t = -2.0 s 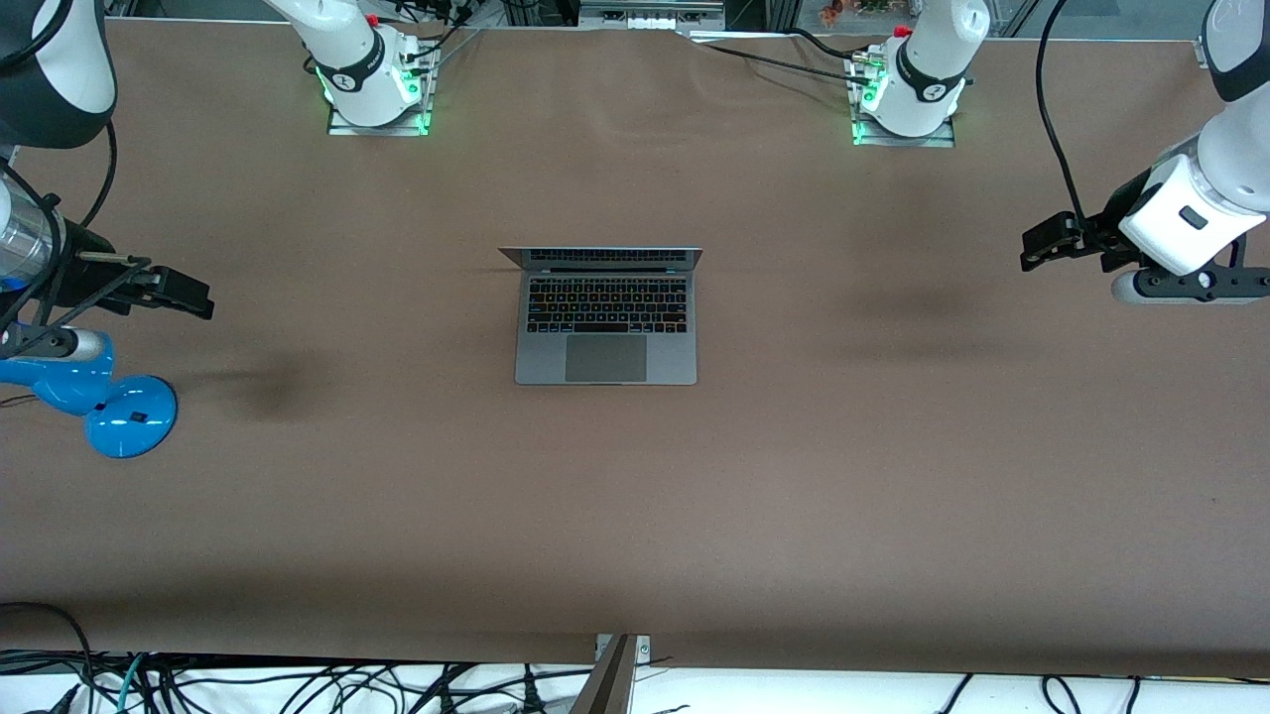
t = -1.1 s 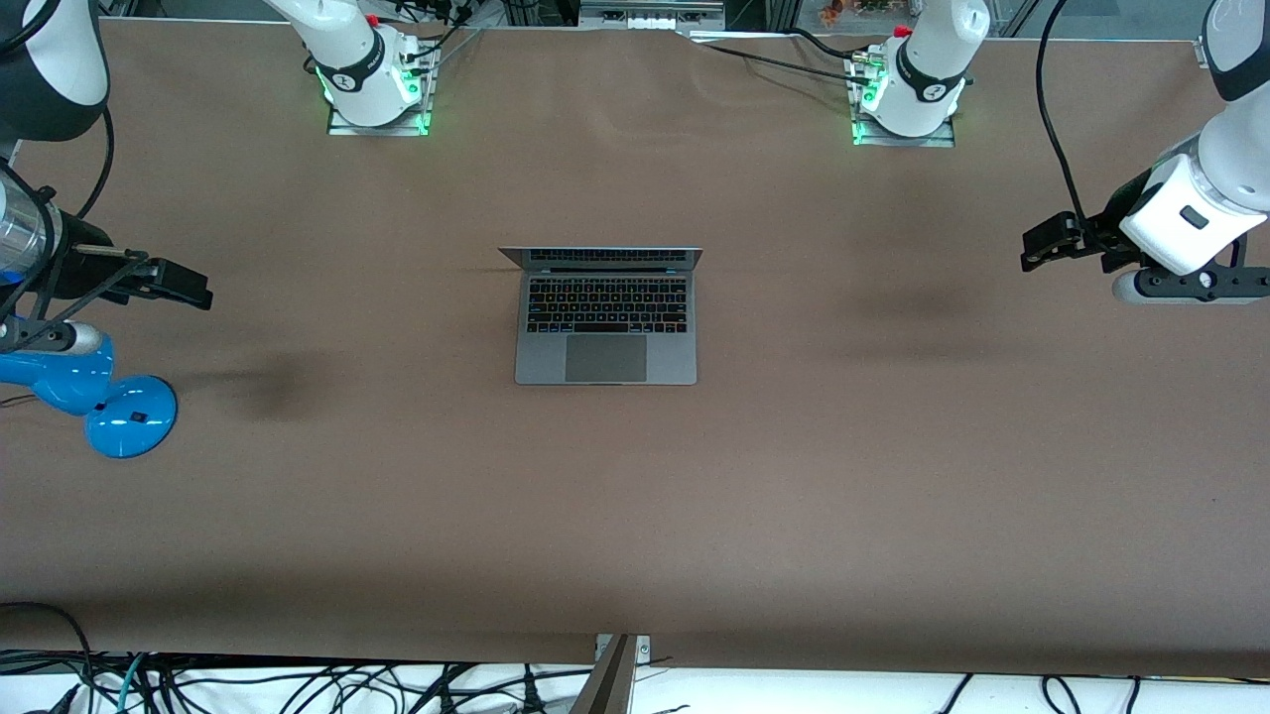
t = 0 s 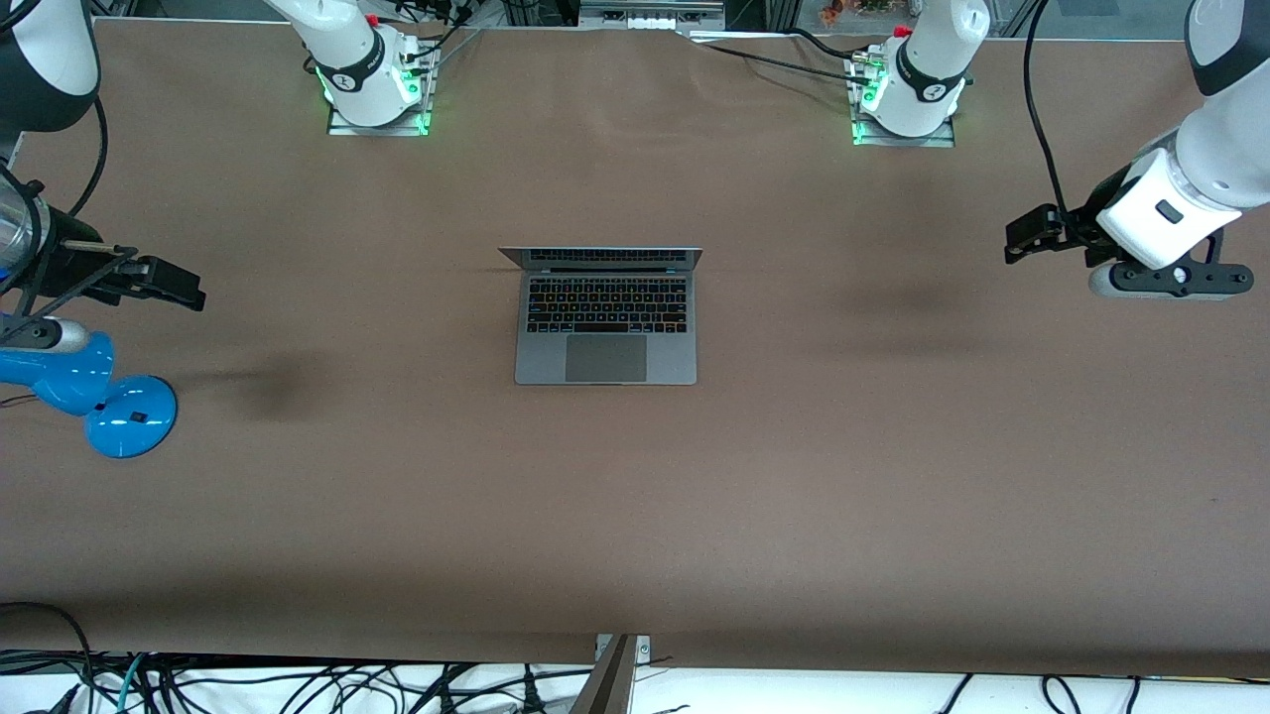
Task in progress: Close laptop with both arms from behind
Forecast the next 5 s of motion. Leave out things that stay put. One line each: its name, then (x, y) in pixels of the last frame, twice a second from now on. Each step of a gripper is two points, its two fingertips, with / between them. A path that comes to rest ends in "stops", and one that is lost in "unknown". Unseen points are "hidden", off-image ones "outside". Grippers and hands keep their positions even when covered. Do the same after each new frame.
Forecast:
robot's left gripper: (1011, 256)/(1086, 257) (968, 247)/(1042, 251) (861, 218)/(936, 216) (785, 198)/(851, 196) (747, 201)/(764, 199) (723, 202)/(723, 202) (707, 220)/(708, 220) (702, 230)/(702, 230) (695, 242)/(695, 242) (692, 252)/(693, 252) (688, 267)/(689, 266)
robot's right gripper: (122, 298)/(199, 304) (118, 302)/(197, 305) (227, 311)/(299, 289) (406, 260)/(461, 250) (493, 246)/(519, 244) (542, 239)/(559, 237) (555, 240)/(568, 239) (559, 246)/(570, 245) (561, 241)/(572, 241) (569, 235)/(580, 234) (574, 234)/(585, 233)

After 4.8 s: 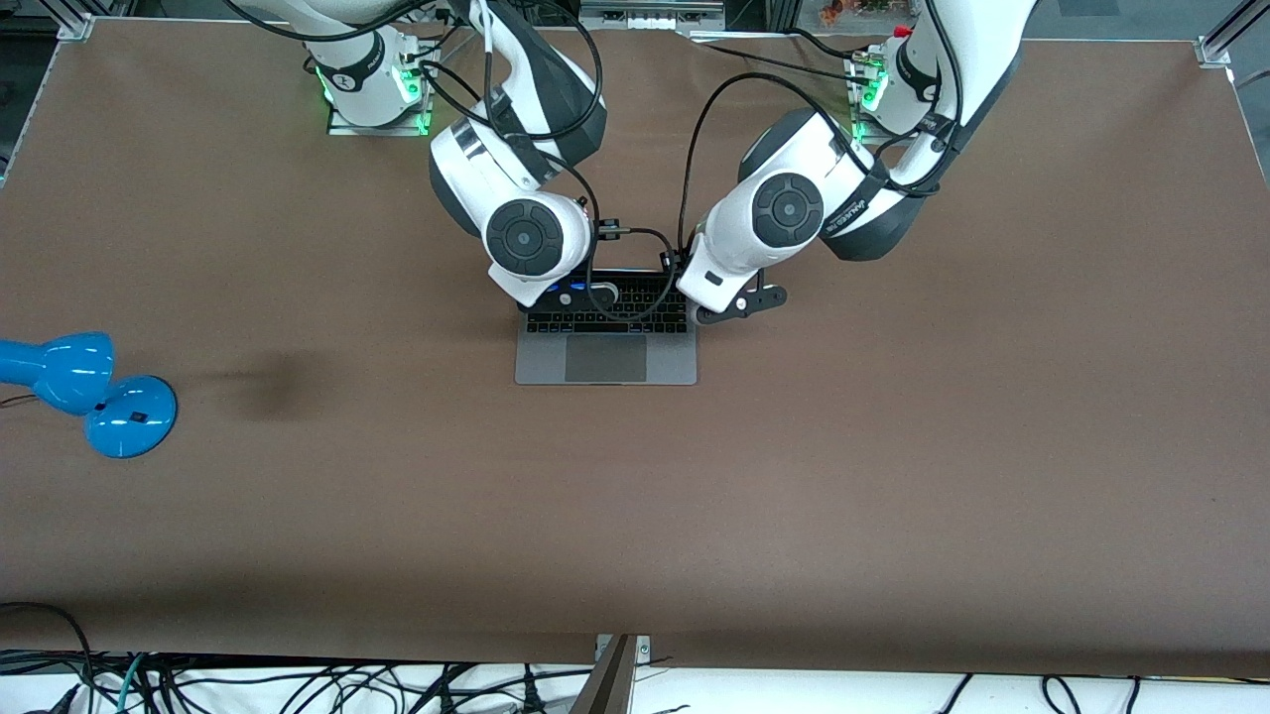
robot's left gripper: (690, 262)/(690, 261) (691, 274)/(691, 274) (690, 276)/(691, 276) (690, 282)/(691, 282) (693, 299)/(694, 299) (693, 305)/(693, 305) (695, 311)/(696, 311) (698, 317)/(698, 317) (695, 324)/(696, 324) stops
robot's right gripper: (573, 232)/(584, 231) (578, 250)/(588, 250) (578, 263)/(588, 262) (575, 272)/(585, 271) (576, 282)/(586, 282) (572, 292)/(582, 292) (572, 304)/(581, 303) (566, 310)/(576, 309) (561, 318)/(571, 317) (559, 328)/(569, 326) (558, 340)/(565, 339)

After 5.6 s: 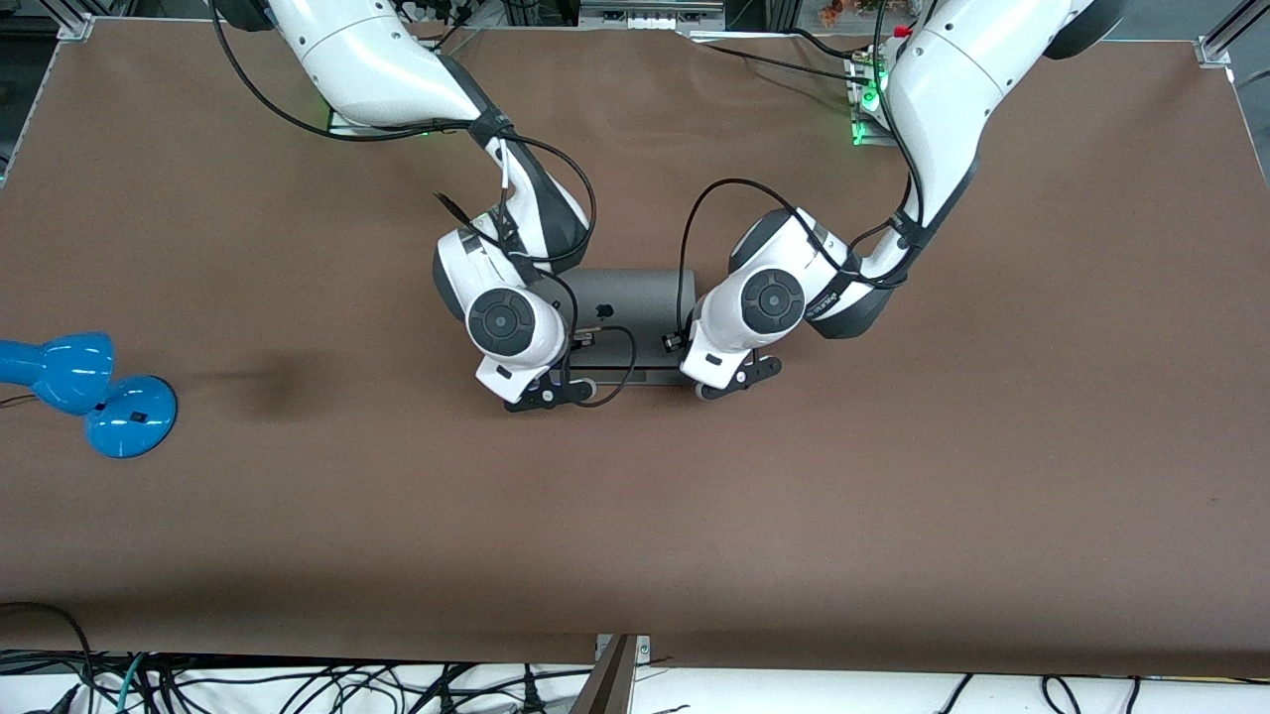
robot's left gripper: (690, 336)/(690, 336) (690, 341)/(690, 341) (691, 345)/(691, 345) (692, 348)/(692, 348) (694, 349)/(694, 349) (691, 353)/(692, 352) (691, 357)/(692, 357) (702, 363)/(703, 363) (718, 354)/(734, 347) (752, 332)/(810, 313) (833, 301)/(901, 287)
robot's right gripper: (556, 349)/(563, 348) (556, 355)/(562, 353) (554, 360)/(561, 359) (557, 368)/(563, 367) (557, 371)/(564, 369) (557, 375)/(563, 373) (554, 379)/(561, 377) (554, 379)/(562, 377) (522, 394)/(565, 383) (505, 404)/(557, 393) (474, 404)/(529, 396)

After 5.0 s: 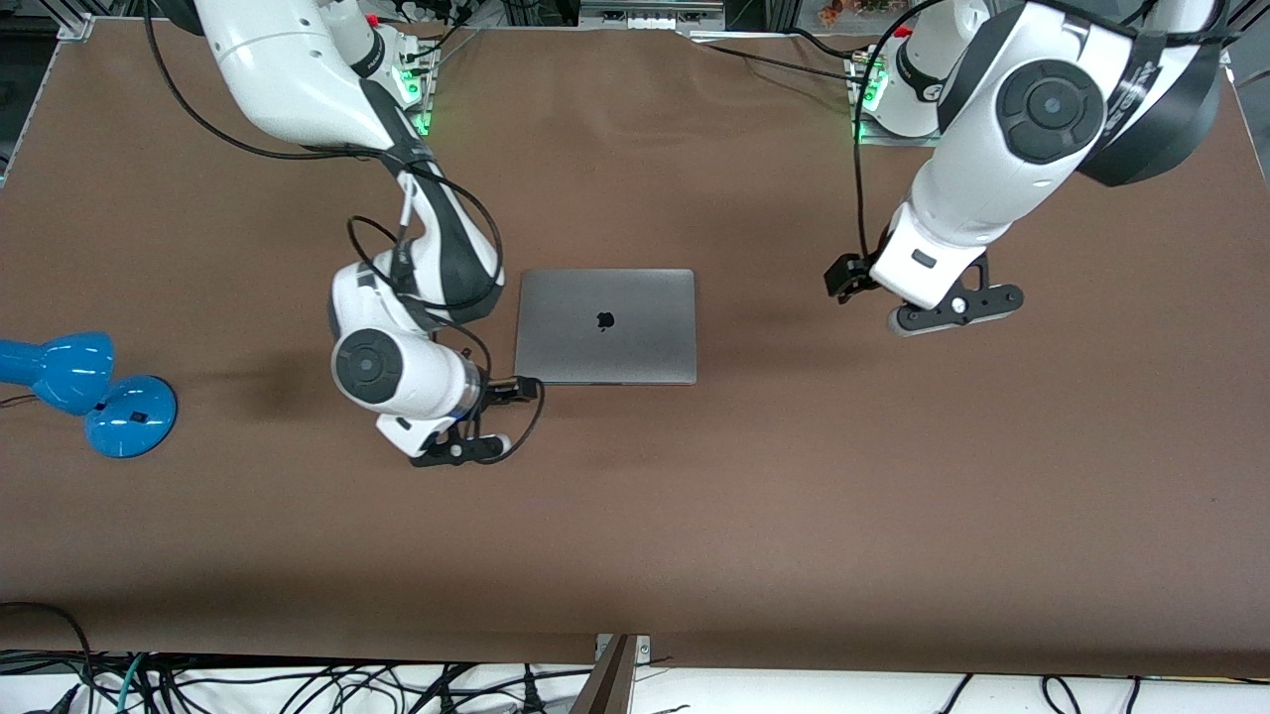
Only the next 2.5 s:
robot's left gripper: (838, 298)/(906, 284) (898, 285)/(970, 275) (973, 265)/(1049, 257) (1061, 224)/(1145, 221) (1069, 226)/(1155, 226) (1070, 236)/(1154, 235)
robot's right gripper: (470, 404)/(525, 397) (371, 399)/(435, 396) (240, 379)/(308, 383) (114, 360)/(193, 360) (133, 352)/(211, 346) (105, 348)/(187, 344)

